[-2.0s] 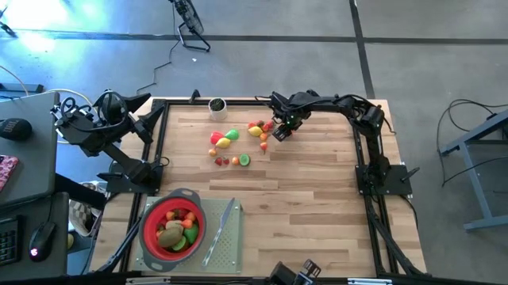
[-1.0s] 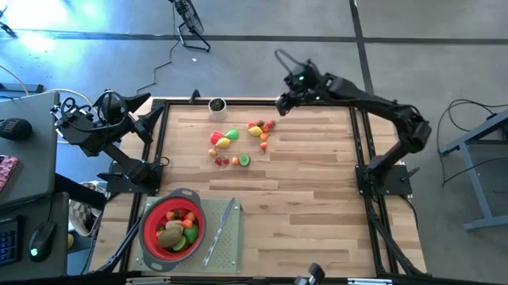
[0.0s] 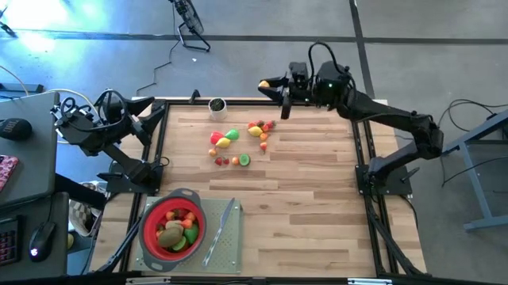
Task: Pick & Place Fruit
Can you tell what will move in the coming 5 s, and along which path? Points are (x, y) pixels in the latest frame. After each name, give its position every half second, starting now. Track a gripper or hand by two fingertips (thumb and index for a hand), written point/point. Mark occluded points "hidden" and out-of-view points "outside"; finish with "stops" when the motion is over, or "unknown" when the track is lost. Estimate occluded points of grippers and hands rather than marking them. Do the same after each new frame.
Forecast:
small yellow-orange fruit: (264, 85) (257, 103) (249, 128) (245, 143) (245, 145) (247, 148) (253, 145) stops
robot's left gripper: (157, 99)/(167, 111) (156, 99)/(167, 111) (173, 118)/(178, 131) (190, 138)/(190, 143) (228, 139)/(228, 143) (259, 143)/(256, 144) (260, 147)/(257, 148) (259, 149)/(256, 150) (263, 146)/(261, 147) stops
robot's right gripper: (259, 88)/(261, 83) (252, 105)/(253, 99) (241, 133)/(241, 125) (240, 147)/(240, 139) (240, 148)/(240, 139) (241, 154)/(242, 146) (242, 153)/(242, 145) (254, 148)/(255, 140) (251, 152)/(251, 144) (251, 152)/(252, 144) (251, 147)/(252, 139)

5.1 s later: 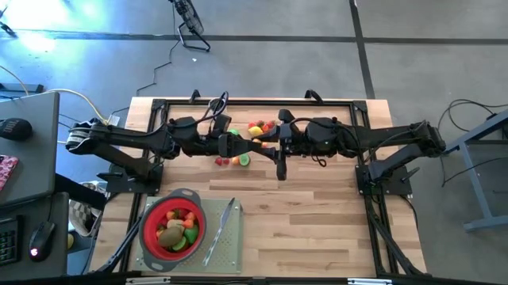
small yellow-orange fruit: (256, 144) (256, 144) (257, 144) (257, 144) (257, 143) (241, 157) (221, 175) (203, 195) (186, 213) (174, 217) (167, 211)
robot's left gripper: (263, 146)/(261, 146) (263, 147)/(261, 147) (262, 147)/(261, 147) (262, 147)/(261, 147) (262, 146)/(261, 147) (254, 138)/(252, 140) (234, 160)/(229, 162) (206, 197)/(202, 201) (191, 214)/(188, 221) (175, 220)/(173, 225) (166, 209)/(168, 217)
robot's right gripper: (251, 147)/(252, 139) (251, 147)/(252, 139) (251, 147)/(253, 139) (252, 148)/(253, 140) (252, 157)/(252, 141) (276, 156)/(275, 134) (281, 157)/(279, 136) (279, 147)/(279, 128) (273, 143)/(274, 126) (268, 133)/(271, 116) (264, 133)/(268, 117)

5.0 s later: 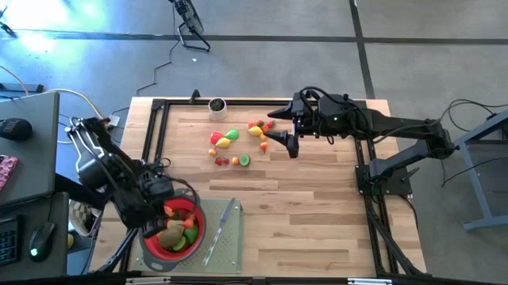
small yellow-orange fruit: (167, 211) (173, 214) (178, 215) (182, 213) stops
robot's left gripper: (166, 209)/(168, 217) (169, 212)/(172, 221) (165, 211)/(168, 224) (187, 173)/(191, 184) (212, 141)/(216, 152) (230, 126)/(235, 136) (249, 136)/(252, 145) stops
robot's right gripper: (264, 133)/(268, 117) (264, 129)/(268, 113) (264, 129)/(268, 113) (264, 130)/(268, 114) (271, 138)/(275, 122) stops

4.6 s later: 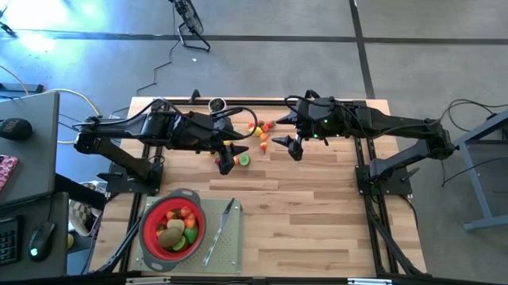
robot's left gripper: (245, 138)/(248, 148) (247, 136)/(249, 148) (250, 134)/(251, 147) (252, 137)/(254, 149) (246, 135)/(248, 147) (217, 122)/(219, 133) (210, 125)/(213, 136) stops
robot's right gripper: (272, 139)/(277, 123) (272, 139)/(277, 123) (269, 135)/(274, 119) (269, 135)/(274, 119) (269, 137)/(273, 121) (269, 136)/(273, 120) (268, 135)/(273, 119) (268, 135)/(273, 120) (268, 135)/(273, 120) (268, 134)/(273, 121) (265, 130)/(270, 116)

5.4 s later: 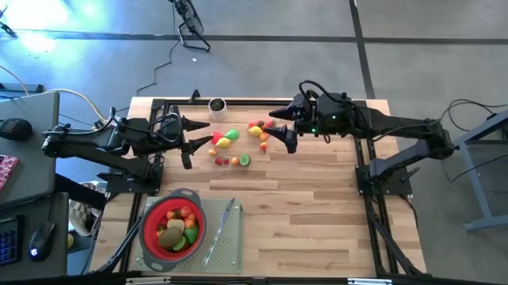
robot's left gripper: (210, 124)/(213, 135) (211, 126)/(213, 137) (212, 130)/(214, 141) (211, 130)/(213, 141) (200, 126)/(202, 137) (202, 128)/(205, 138) (213, 131)/(215, 142) (224, 138)/(226, 149) (227, 143)/(228, 154) (208, 136)/(208, 147) (201, 133)/(202, 144)
robot's right gripper: (264, 129)/(269, 115) (265, 122)/(272, 109) (265, 121)/(271, 108) (256, 120)/(264, 108) (253, 110)/(261, 98) (253, 106)/(260, 93) (254, 103)/(261, 90) (254, 106)/(260, 93) (254, 106)/(260, 93) (255, 96)/(263, 84) (253, 101)/(259, 90)

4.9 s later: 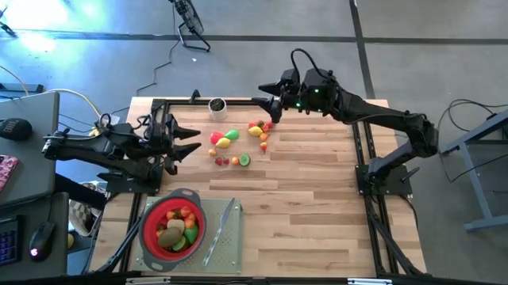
human hand: outside outside outside outside outside (273, 273)/(276, 268) (282, 270)/(284, 264) (288, 267)/(290, 260) (290, 264)/(292, 257) stops
robot's left gripper: (201, 133)/(202, 144) (200, 132)/(201, 142) (200, 131)/(200, 141) (200, 129)/(200, 139) (199, 124)/(200, 134) stops
robot's right gripper: (253, 99)/(259, 88) (262, 117)/(270, 107) (254, 120)/(263, 111) (256, 131)/(256, 117) (259, 136)/(258, 123) (254, 132)/(254, 119) (268, 127)/(268, 117) (271, 127)/(271, 118) (267, 127)/(267, 118) (270, 129)/(271, 121) (271, 127)/(271, 121)

